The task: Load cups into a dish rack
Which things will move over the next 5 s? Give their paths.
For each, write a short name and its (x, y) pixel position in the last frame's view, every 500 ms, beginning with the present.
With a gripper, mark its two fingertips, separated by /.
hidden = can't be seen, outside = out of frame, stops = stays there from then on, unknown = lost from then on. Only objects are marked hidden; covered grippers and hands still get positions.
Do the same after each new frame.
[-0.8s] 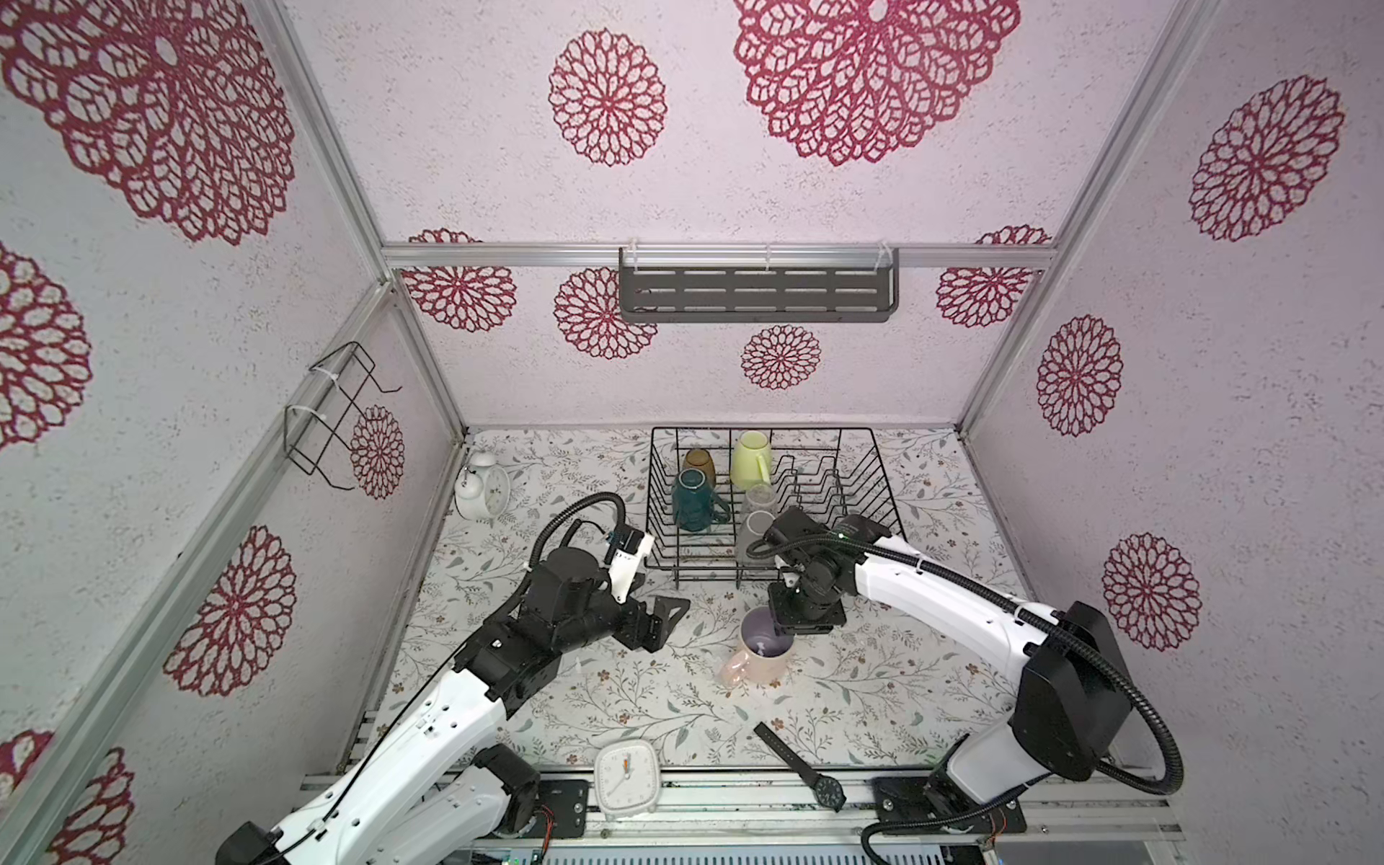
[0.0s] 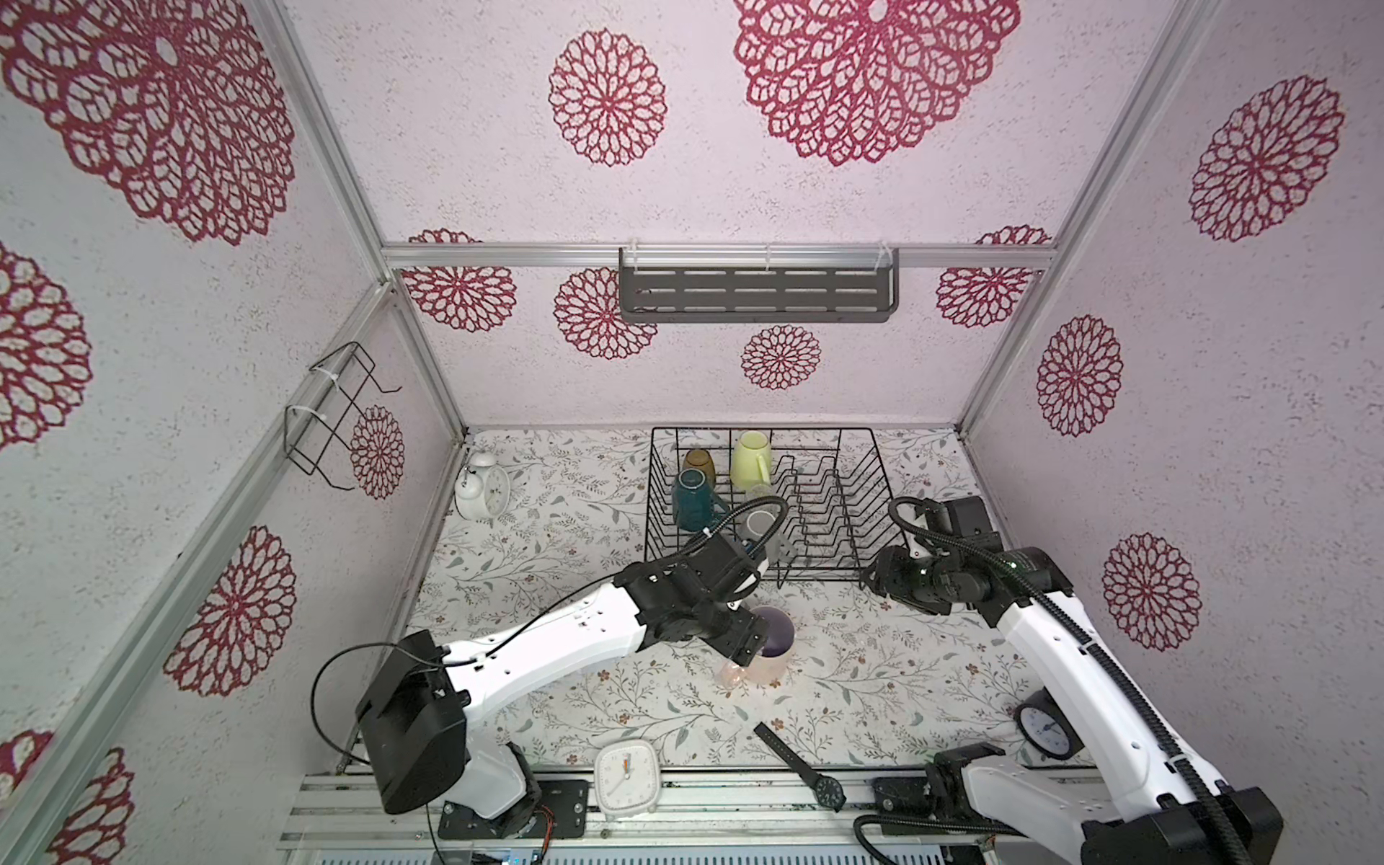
pink mug: (761, 647) (761, 647) (752, 641) (718, 595) (735, 559) (747, 551) (734, 540) (710, 525) (702, 523) (704, 529) (706, 536)
robot's left gripper: (719, 610)/(763, 640) (728, 623)/(761, 641) (742, 633)/(746, 635) (681, 582)/(685, 583) (701, 551)/(703, 551) (715, 543)/(716, 544) (704, 531)/(708, 533) (609, 517)/(629, 503) (560, 529)/(586, 508) (541, 541)/(574, 518) (531, 547)/(567, 522)
robot's right gripper: (862, 577)/(890, 588) (877, 558)/(905, 570) (881, 552)/(908, 563) (844, 552)/(865, 553) (785, 583)/(794, 551) (756, 575)/(747, 535) (739, 555)/(727, 524) (699, 532)/(713, 511) (696, 518)/(725, 494) (688, 529)/(716, 498) (688, 541)/(715, 508)

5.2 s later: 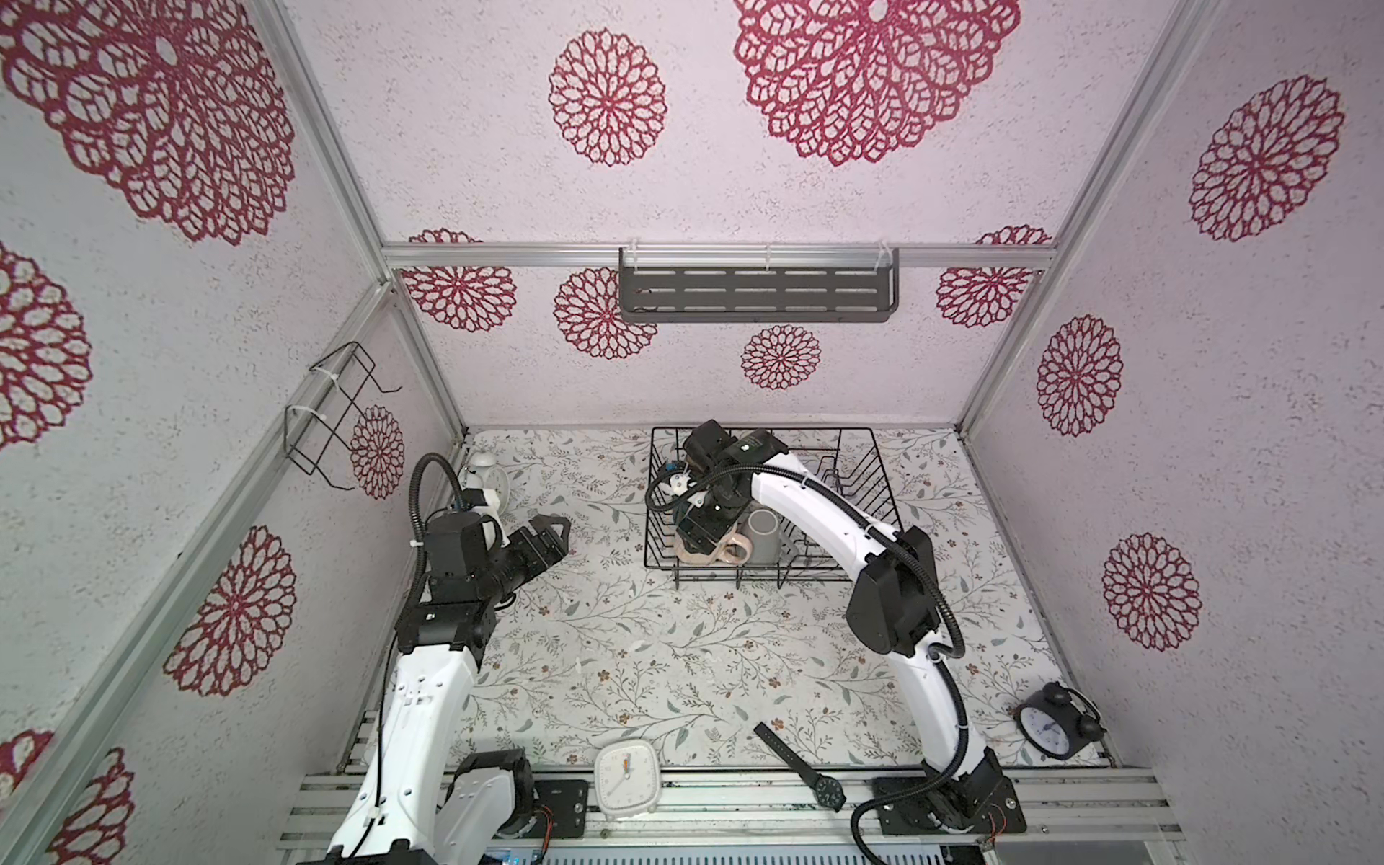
pink mug: (707, 538) (704, 538) (700, 538) (697, 537) (696, 536) (694, 534) (694, 534) (680, 529) (647, 519) (634, 515) (634, 515)
black wire dish rack: (772, 506) (772, 506) (772, 506) (772, 506) (772, 506) (772, 506) (772, 506) (756, 502) (729, 495) stops
teal mug: (694, 500) (694, 500) (694, 500) (694, 500) (694, 500) (694, 500) (694, 500) (681, 493) (653, 480) (642, 476) (642, 476)
amber cup: (699, 469) (699, 469) (699, 469) (699, 469) (699, 469) (699, 469) (699, 469) (687, 464) (665, 455) stops
yellow-green mug: (750, 458) (750, 458) (750, 458) (750, 458) (750, 458) (750, 458) (750, 458) (740, 456) (716, 450) stops
grey cup: (759, 538) (759, 538) (759, 538) (759, 538) (759, 538) (759, 538) (759, 538) (746, 535) (704, 526) (685, 523) (685, 523)
clear glass: hidden hidden hidden hidden hidden (759, 502) (759, 502) (746, 498) (719, 491) stops
robot's left gripper: (531, 547)/(567, 522) (527, 548)/(564, 523) (525, 548)/(562, 523) (524, 551)/(561, 525) (485, 547)/(531, 514) (458, 561)/(512, 530) (454, 568)/(512, 544) (464, 559)/(521, 541) (470, 557)/(528, 542) (480, 549)/(536, 538) (486, 536)/(540, 526)
robot's right gripper: (690, 548)/(716, 515) (685, 555)/(712, 522) (685, 556)/(714, 519) (679, 549)/(710, 512) (705, 498)/(747, 463) (876, 518)/(939, 518) (932, 553)/(990, 573) (902, 546)/(952, 554) (852, 550)/(901, 536) (889, 554)/(943, 559) (893, 549)/(948, 556)

